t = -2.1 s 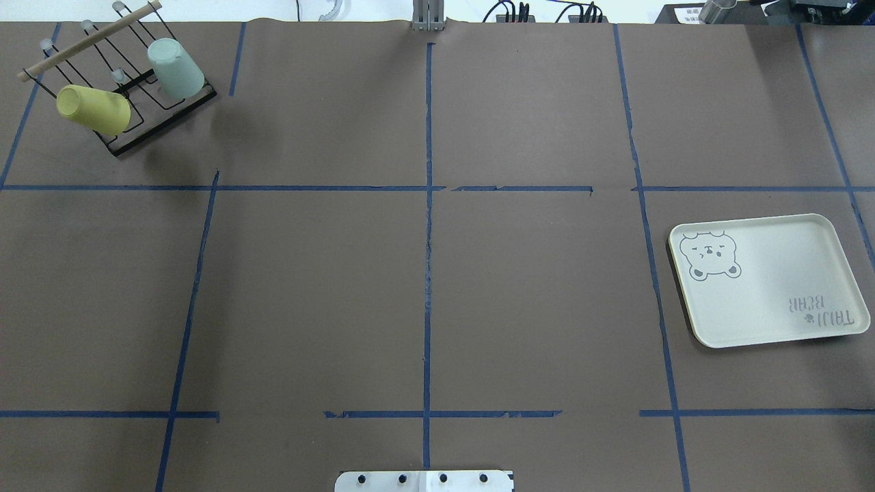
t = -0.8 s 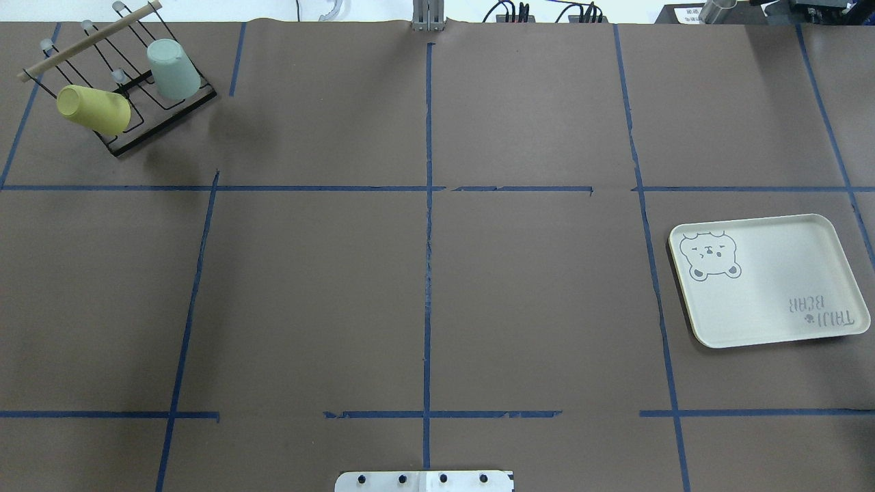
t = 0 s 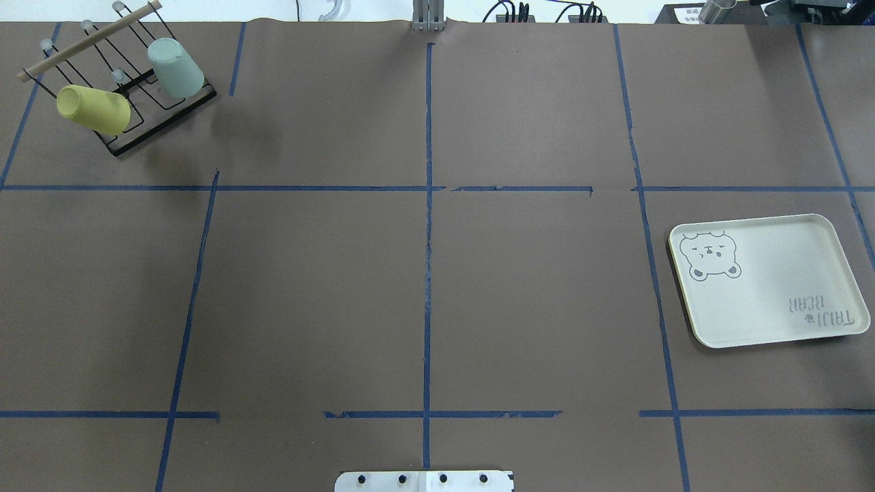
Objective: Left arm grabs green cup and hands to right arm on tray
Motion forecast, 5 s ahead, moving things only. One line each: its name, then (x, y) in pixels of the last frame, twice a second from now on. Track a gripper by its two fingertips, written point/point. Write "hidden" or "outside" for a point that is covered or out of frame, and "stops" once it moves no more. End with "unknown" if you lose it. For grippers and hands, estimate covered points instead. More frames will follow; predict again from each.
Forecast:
pale green cup: (175, 68) (175, 68) (175, 68) (175, 68) (175, 68) (175, 68) (169, 49) (139, 37) (135, 68) (195, 121) (254, 171)
robot's left gripper: outside (52, 58)/(107, 62) (102, 38)/(157, 46) (131, 37)/(183, 46) (146, 55)/(196, 62) (149, 59)/(192, 65) (147, 36)/(184, 40) (101, 11)/(145, 15) (103, 62)/(144, 60) (159, 119)/(193, 108) (237, 181)/(261, 160)
robot's right gripper: outside outside outside outside outside outside outside outside outside (827, 241)/(873, 235) (713, 240)/(746, 248)

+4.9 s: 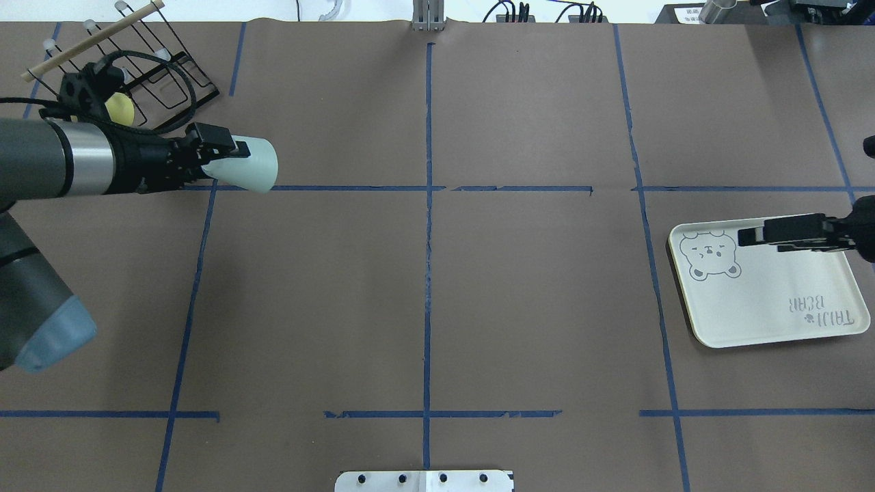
pale green cup: (242, 163) (302, 203) (342, 244) (376, 279) (394, 294) (398, 300) stops
robot's left gripper: (220, 169)/(246, 151) (289, 217)/(303, 189) (330, 248)/(335, 215) (368, 292)/(370, 262) (384, 306)/(387, 277) (387, 311)/(391, 282) stops
robot's right gripper: (737, 240)/(773, 245) (634, 260)/(656, 276) (577, 270)/(577, 289) (503, 279)/(495, 301) (460, 276)/(455, 302) (435, 265)/(433, 293) (422, 254)/(421, 284) (411, 257)/(414, 279) (410, 268)/(413, 285) (408, 280)/(411, 295) (406, 288)/(406, 291)

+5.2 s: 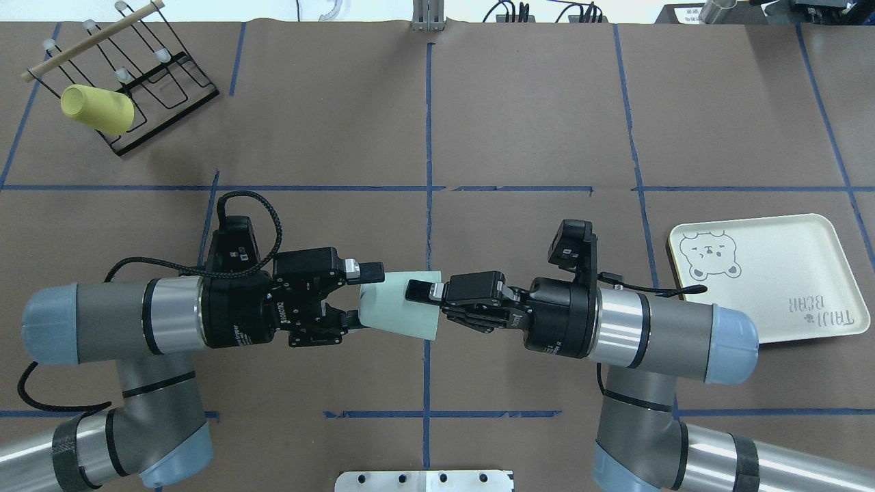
pale green cup: (402, 305) (402, 302) (413, 276) (484, 256) (575, 238) (682, 224) (786, 217) (830, 228) (803, 243) (789, 253) (785, 258)
robot's left gripper: (385, 314)/(387, 277) (368, 274)/(368, 230) (334, 215)/(342, 173) (274, 184)/(307, 155) (175, 200)/(234, 197) (46, 201)/(111, 218) outside outside outside stops
robot's right gripper: (405, 289)/(405, 291) (405, 289)/(405, 290) (409, 272)/(409, 273) (458, 218)/(459, 219) (537, 225)/(539, 225) (654, 229)/(656, 228) (780, 226)/(782, 225) (815, 233)/(817, 233) (776, 241)/(778, 241) (762, 268)/(764, 268) (747, 278)/(774, 272)

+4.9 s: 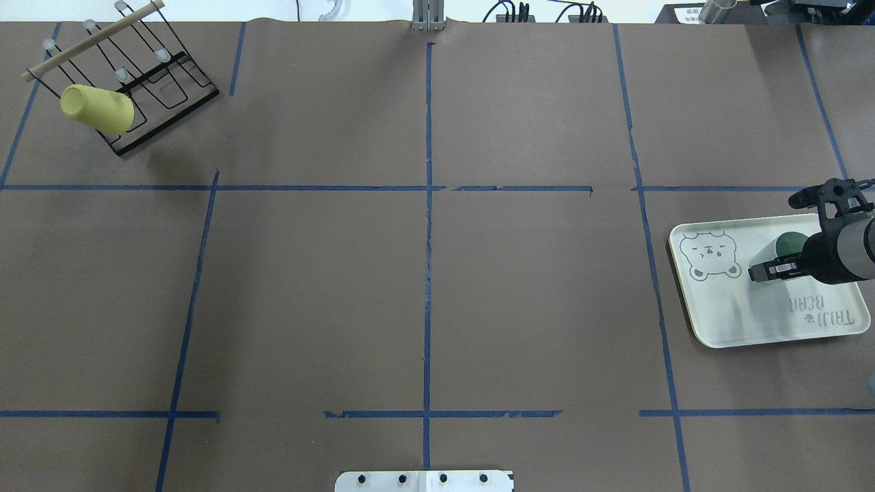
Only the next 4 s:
robot's right gripper: (749, 276)/(772, 271) (761, 273)/(813, 263) (846, 260)/outside outside outside stops

